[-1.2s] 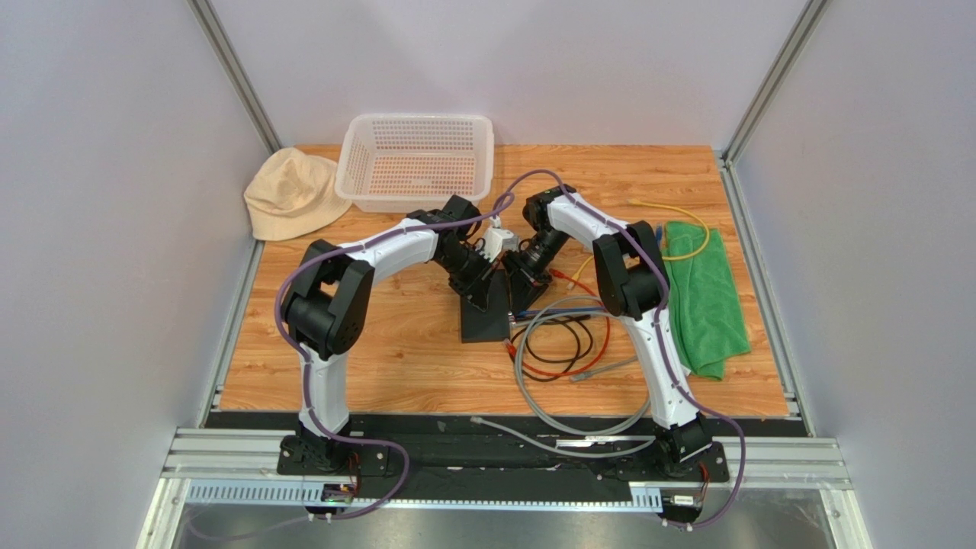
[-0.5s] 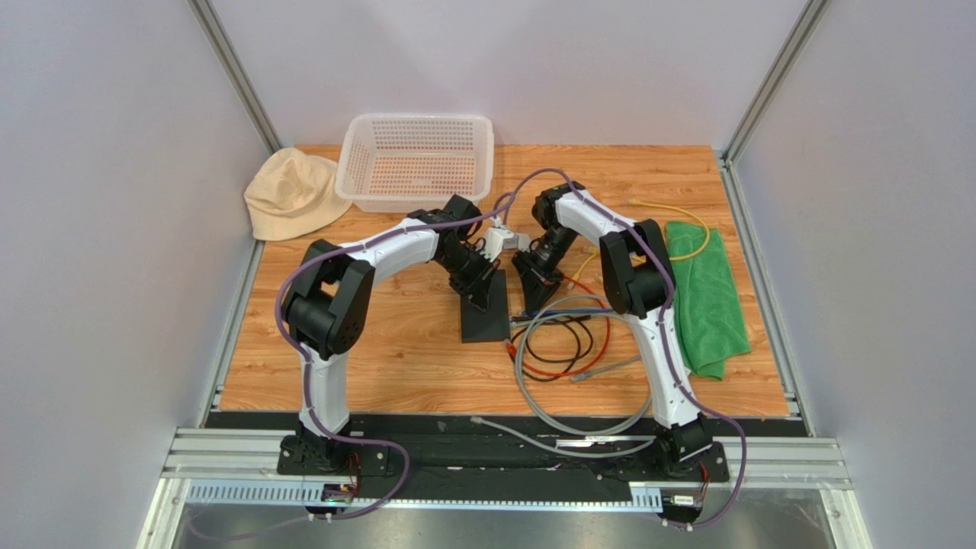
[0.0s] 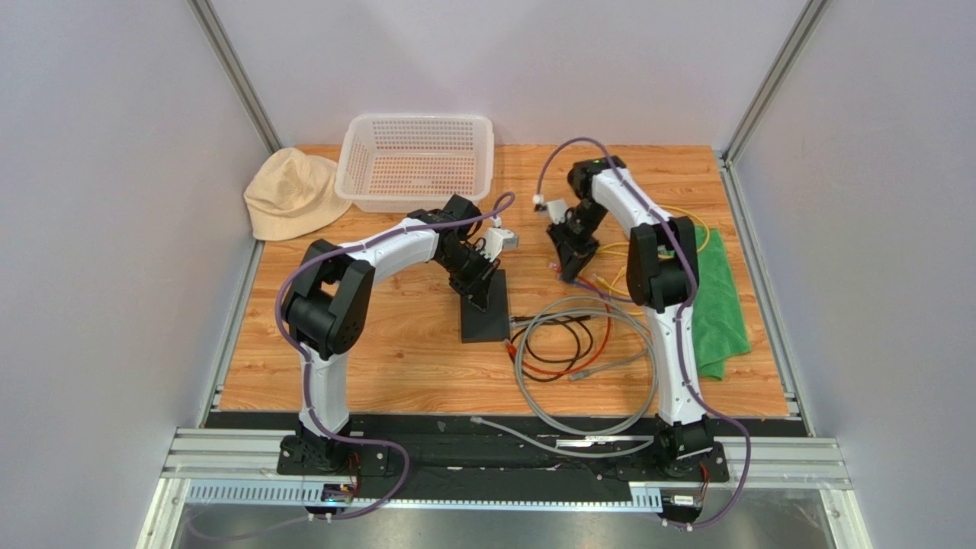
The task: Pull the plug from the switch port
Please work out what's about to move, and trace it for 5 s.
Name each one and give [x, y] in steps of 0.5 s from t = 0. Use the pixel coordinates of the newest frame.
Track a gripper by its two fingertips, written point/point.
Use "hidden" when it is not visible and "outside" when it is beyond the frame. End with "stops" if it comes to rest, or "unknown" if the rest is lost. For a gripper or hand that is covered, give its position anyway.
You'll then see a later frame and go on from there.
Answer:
blue ethernet cable: [631, 284] [631, 273] [634, 265] [636, 262] stops
robot's left gripper: [486, 309]/[486, 309] [486, 309]/[486, 309] [485, 311]/[485, 311] [480, 319]/[480, 321] [465, 340]/[465, 341] [459, 322]/[459, 323] [480, 310]/[480, 310] [487, 315]/[487, 315] stops
robot's right gripper: [568, 280]/[570, 279] [606, 249]/[617, 245] [554, 255]/[563, 251] [512, 300]/[518, 297] [510, 304]/[515, 303] [510, 307]/[515, 307] [511, 307]/[515, 308] [513, 310]/[516, 311] [515, 312]/[517, 313] [525, 315]/[527, 315] [555, 295]/[556, 295]

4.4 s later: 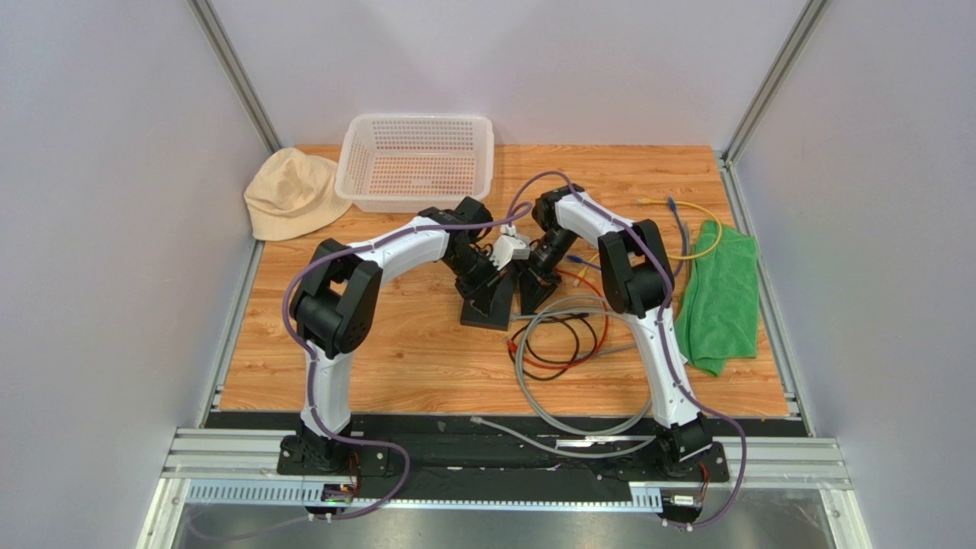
red ethernet cable: [563, 323] [566, 318] [569, 314] [569, 314] [569, 314] [573, 313] [581, 313] stops
black ethernet cable: [555, 343] [555, 342] [555, 342] [555, 342] [555, 342] [560, 344] [572, 338] [578, 334] stops
grey coiled ethernet cable: [584, 374] [585, 373] [586, 372] [586, 372] [586, 372] [588, 374] [596, 372] [601, 371] stops
robot's left gripper: [488, 314]/[488, 314] [489, 313]/[489, 313] [489, 313]/[489, 313] [489, 313]/[489, 313] [488, 313]/[488, 313] [488, 313]/[488, 313] [488, 312]/[488, 312] [486, 312]/[486, 312] [486, 311]/[486, 312] [480, 306]/[480, 306] [457, 282]/[471, 298]
robot's right gripper: [525, 315]/[526, 315] [545, 303]/[546, 303] [610, 245]/[610, 245] [552, 257]/[560, 254] [526, 292]/[528, 291] [543, 311]/[545, 311] [580, 304]/[584, 302] [555, 278]/[563, 274] [571, 306]/[577, 303] [595, 248]/[607, 242] [589, 280]/[609, 271]

